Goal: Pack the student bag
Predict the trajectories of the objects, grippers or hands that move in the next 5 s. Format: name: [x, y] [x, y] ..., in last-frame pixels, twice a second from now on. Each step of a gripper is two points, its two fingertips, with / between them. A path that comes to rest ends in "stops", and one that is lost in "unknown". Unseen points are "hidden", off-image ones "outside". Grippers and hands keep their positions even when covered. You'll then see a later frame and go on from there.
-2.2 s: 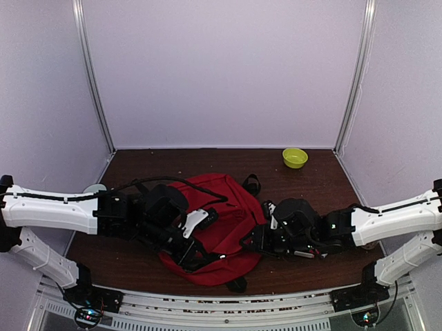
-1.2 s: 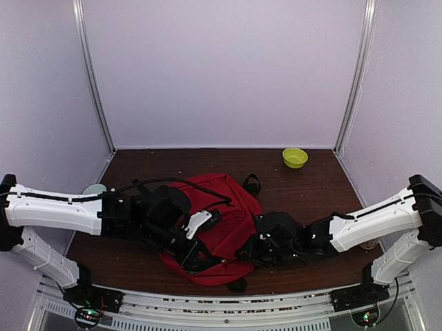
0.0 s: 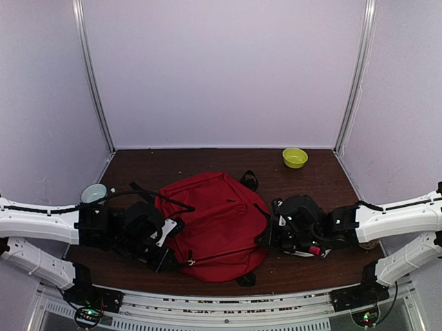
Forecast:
red backpack: [211, 226] [208, 227] [204, 228] [204, 229] [205, 229] [207, 229] [208, 228] [208, 229] [200, 230] stops
robot's left gripper: [175, 265]/[175, 265] [148, 264]/[148, 264] [138, 247]/[145, 249] [137, 232]/[153, 238] [168, 226]/[183, 232] [171, 253]/[188, 260] [171, 263]/[189, 269] [157, 244]/[174, 247] [154, 210]/[171, 213] [138, 203]/[158, 206] [148, 203]/[167, 209]
robot's right gripper: [257, 240]/[258, 240] [254, 242]/[255, 243] [230, 250]/[231, 250] [228, 253]/[233, 253] [244, 234]/[261, 232] [245, 201]/[267, 200] [250, 218]/[253, 218] [248, 239]/[250, 239] [229, 257]/[232, 256] [226, 238]/[236, 235] [248, 215]/[262, 213]

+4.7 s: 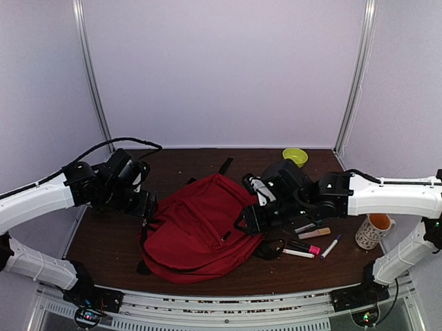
robot's left gripper: [137, 204]/[157, 208] [167, 211]/[184, 220] [193, 208]/[208, 220] [228, 217]/[234, 225] [227, 229]/[233, 236] [226, 236]/[228, 239] [226, 237]/[226, 237] [225, 227]/[225, 227] [226, 228]/[226, 228] stops
robot's right gripper: [235, 225]/[249, 222] [254, 214]/[268, 212] [262, 227]/[276, 229] [260, 229]/[272, 231] [260, 232]/[273, 233] [259, 232]/[271, 234] [255, 236]/[267, 238] [242, 242]/[257, 246] [237, 231]/[250, 238] [230, 229]/[241, 237] [229, 229]/[232, 232]

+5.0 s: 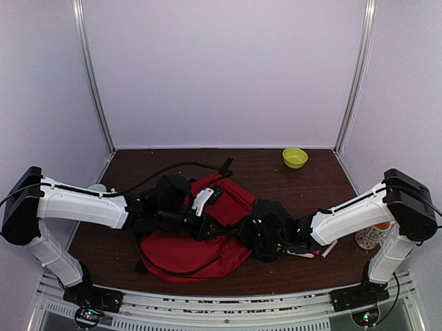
robot's left gripper: [225, 231]/[225, 231] [225, 232]/[225, 232] [220, 226]/[220, 226] [208, 221]/[208, 221] [196, 209]/[197, 209] [187, 200]/[187, 200] [183, 199]/[184, 199] [171, 194]/[179, 195] [159, 188]/[174, 191] [149, 185]/[169, 189] [151, 191]/[170, 196]
robot's right gripper: [229, 229]/[233, 232] [231, 231]/[231, 231] [233, 236]/[233, 236] [231, 240]/[231, 240] [230, 245]/[231, 245] [230, 248]/[230, 248] [229, 248]/[229, 248] [228, 249]/[231, 250] [230, 232]/[246, 232] [278, 211]/[304, 216] [299, 208]/[318, 217]

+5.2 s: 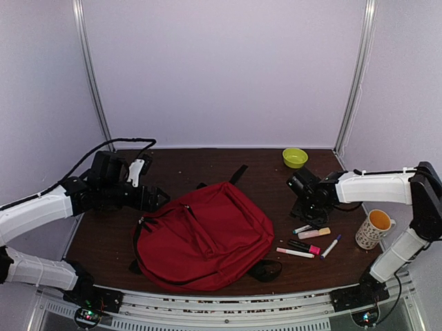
white marker with teal cap: [308, 227] [306, 225] [303, 223] [295, 221] [283, 205] [260, 194] [238, 207] [228, 224] [220, 235] [217, 234] [216, 232]
robot's left gripper: [151, 194]/[169, 199] [150, 195]/[169, 199] [150, 194]/[168, 199] [150, 195]/[167, 200] [150, 195]/[166, 199] [156, 196]/[168, 201] [178, 207]/[183, 214] [192, 212]/[195, 220] [208, 222]/[209, 229] [212, 229]/[212, 230] [212, 228]/[212, 229]
robot's right gripper: [297, 214]/[312, 223] [298, 222]/[308, 228] [299, 225]/[302, 226] [292, 223]/[295, 224] [282, 207]/[284, 208] [263, 202]/[266, 201] [241, 226]/[243, 224] [231, 240]/[233, 237] [227, 244]/[228, 241] stops

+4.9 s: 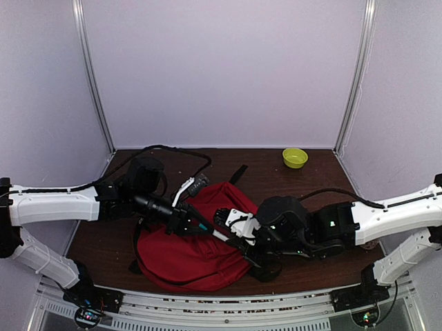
white marker with teal cap: [215, 233] [213, 228] [191, 222] [180, 222] [176, 224] [172, 227] [178, 228] [186, 228] [194, 227] [199, 228] [203, 230]
robot's left gripper: [212, 229]/[212, 230] [209, 223]/[210, 224] [183, 210]/[184, 211] [169, 222]/[171, 223] [161, 226]/[163, 227] [163, 226]/[165, 227] [172, 225]/[173, 226] [179, 226]/[180, 226] [189, 225]/[190, 226] [206, 224]/[207, 224] [200, 218]/[211, 221]
robot's right gripper: [227, 242]/[228, 239] [219, 244]/[230, 225] [228, 216]/[245, 201] [223, 223]/[240, 211] [207, 228]/[222, 219] [210, 236]/[217, 232] [213, 236]/[214, 235] [215, 230]/[215, 230] [215, 229]/[216, 229] [218, 228]/[219, 227] [218, 226]/[218, 226]

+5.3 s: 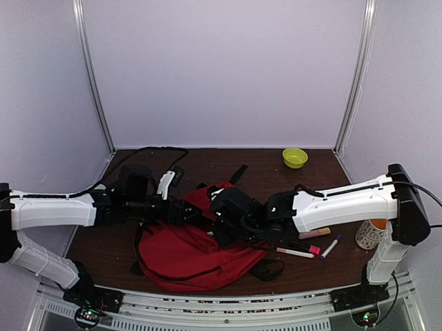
robot's left gripper: [187, 206]/[201, 212] [166, 210]/[181, 218] [163, 210]/[178, 219] [159, 207]/[176, 217] stops
robot's right gripper: [218, 226]/[218, 226] [216, 228]/[220, 226] [227, 220]/[245, 213] [289, 208]/[309, 209] [300, 217]/[315, 226] [298, 220]/[311, 230] [298, 225]/[308, 231] [303, 218]/[321, 229] [309, 231]/[326, 242] [309, 231]/[318, 237] [305, 229]/[311, 232]

